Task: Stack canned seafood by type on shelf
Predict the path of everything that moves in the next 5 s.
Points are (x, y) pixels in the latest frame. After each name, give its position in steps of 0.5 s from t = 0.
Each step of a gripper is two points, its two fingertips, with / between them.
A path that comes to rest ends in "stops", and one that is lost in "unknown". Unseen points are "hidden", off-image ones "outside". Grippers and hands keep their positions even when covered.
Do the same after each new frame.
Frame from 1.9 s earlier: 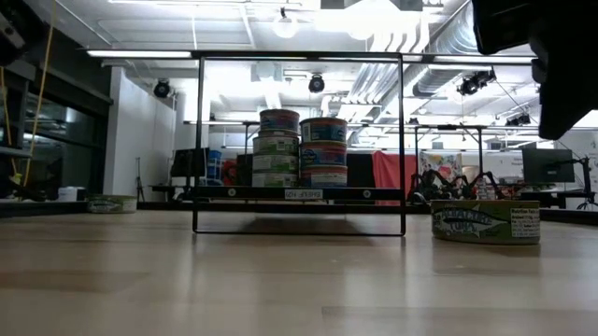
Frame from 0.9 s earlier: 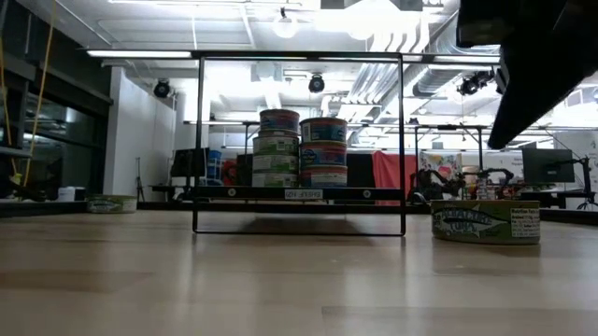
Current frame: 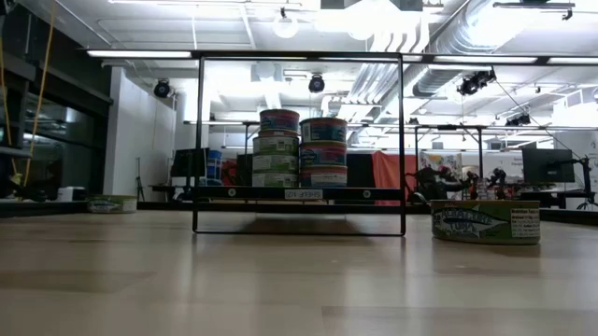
blue and pink salmon can: hidden hidden hidden hidden (500, 242) (473, 240) (459, 228) (407, 185) (297, 180) stops
robot's left gripper: outside outside outside outside outside (277, 42)/(277, 42) (391, 113)/(391, 113) (344, 193)/(344, 193) (259, 279)/(259, 279) (66, 233)/(66, 233) (4, 198)/(4, 198)
robot's right gripper: outside outside outside outside (438, 102)/(438, 102) outside outside (538, 190)/(538, 190) (386, 54)/(386, 54) outside outside/(325, 50)

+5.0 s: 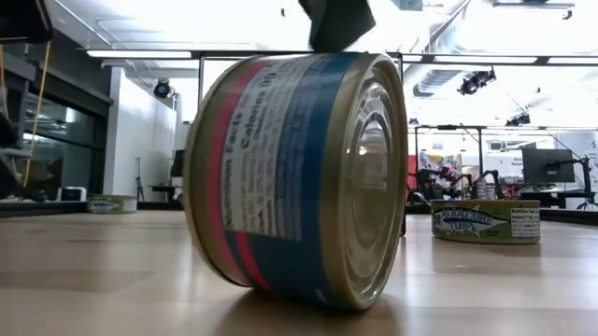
blue and pink salmon can: (296, 180) (291, 179) (351, 145) hidden (514, 95) (353, 77) (327, 96) (323, 97) stops
robot's left gripper: (4, 198)/(4, 198) (67, 194)/(67, 194) (105, 91)/(105, 91) (134, 8)/(134, 8) outside outside outside outside (174, 2)/(174, 2) (177, 7)/(177, 7) (178, 8)/(178, 8)
robot's right gripper: outside/(325, 50) (404, 168)/(281, 164) (421, 119)/(336, 131) outside (511, 90)/(504, 93) (361, 72)/(356, 62) (338, 100)/(331, 86) (334, 100)/(328, 87) (332, 103)/(326, 91) (334, 104)/(328, 92) (330, 102)/(324, 84)

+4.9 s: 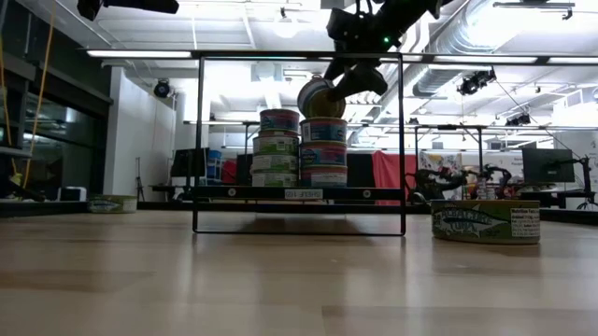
green albacore tuna can: (486, 222) (486, 222) (486, 222) (486, 222) (486, 222) (486, 222) (486, 222) (486, 222) (486, 222) (400, 234) (357, 244)
robot's left gripper: (178, 8)/(178, 8) (177, 10)/(177, 10) (176, 11)/(176, 11) (176, 12)/(176, 12) (175, 14)/(175, 14) outside outside outside outside (78, 26)/(78, 26) (282, 90)/(282, 90)
robot's right gripper: (329, 101)/(324, 84) (331, 104)/(326, 86) (335, 109)/(332, 96) (337, 106)/(336, 96) (426, 52)/(411, 74) outside/(449, 52) outside/(415, 38) (494, 154)/(495, 156) (461, 196)/(461, 196) (388, 218)/(388, 218) (463, 101)/(463, 101)

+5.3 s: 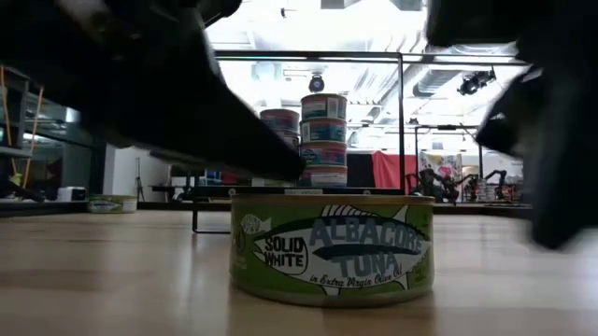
green albacore tuna can: (332, 249) (295, 224) (246, 173) (249, 173) (249, 173) (249, 173) (274, 166) (344, 152) (440, 152) (462, 147) (381, 151)
robot's left gripper: (301, 175)/(301, 175) (253, 214)/(253, 214) (185, 262)/(185, 262) (43, 230)/(43, 230) outside (37, 261)/(37, 261) (37, 261)/(37, 261) (68, 54)/(68, 54) (114, 11)/(114, 11) (181, 9)/(181, 9) (215, 14)/(215, 14)
robot's right gripper: (550, 245)/(550, 245) (389, 209)/(389, 209) (282, 35)/(282, 35) outside outside/(359, 20) outside/(321, 72) (160, 123)/(290, 172) (402, 115)/(422, 122) outside (447, 127)/(456, 142) (387, 148)/(394, 162)

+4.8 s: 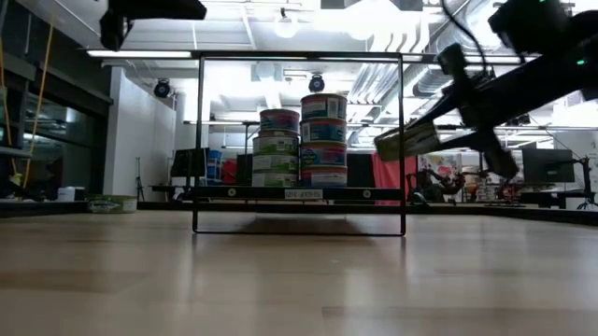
green albacore tuna can: (407, 142) (342, 164) (319, 169) (295, 174) (282, 176) (285, 176) (285, 176) (297, 176) stops
robot's left gripper: (205, 13)/(205, 13) (216, 12)/(216, 12) outside outside (202, 23)/(202, 23) (235, 149)/(235, 149) (252, 157)/(252, 157) (264, 173)/(264, 173) (252, 163)/(252, 163) (159, 161)/(159, 161) (122, 178)/(122, 178)
robot's right gripper: (411, 134)/(418, 149) (344, 155)/(351, 169) (298, 159)/(313, 182) (293, 156)/(312, 180) (337, 139)/(358, 156) (472, 110)/(474, 111) (488, 94)/(488, 94) (485, 92)/(485, 92) (482, 90)/(482, 90) (480, 89)/(480, 89) (474, 85)/(474, 85)

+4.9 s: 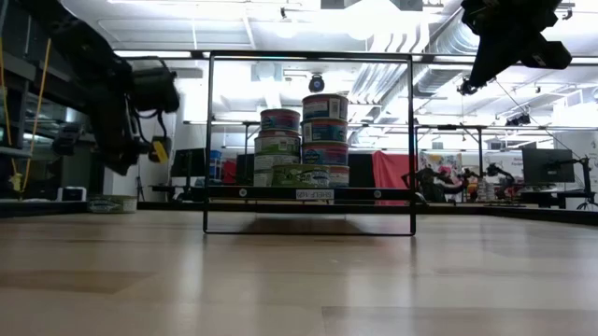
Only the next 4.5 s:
green albacore tuna can: (112, 204) (126, 205) (75, 211) (52, 223) (47, 239) (43, 255) (42, 259) (42, 246) (31, 181) (28, 167)
robot's left gripper: (125, 171)/(125, 171) (125, 200)/(125, 200) (105, 209)/(105, 209) outside outside (52, 107)/(52, 107) (14, 143)/(14, 143) (37, 213)/(37, 213) (62, 227)/(62, 227) (73, 221)/(73, 221)
robot's right gripper: (474, 85)/(474, 85) (474, 85)/(474, 85) (478, 86)/(478, 86) (488, 81)/(488, 81) outside (416, 63)/(416, 63) (284, 238)/(284, 238) (208, 227)/(208, 227) (126, 139)/(126, 139) (93, 57)/(94, 57)

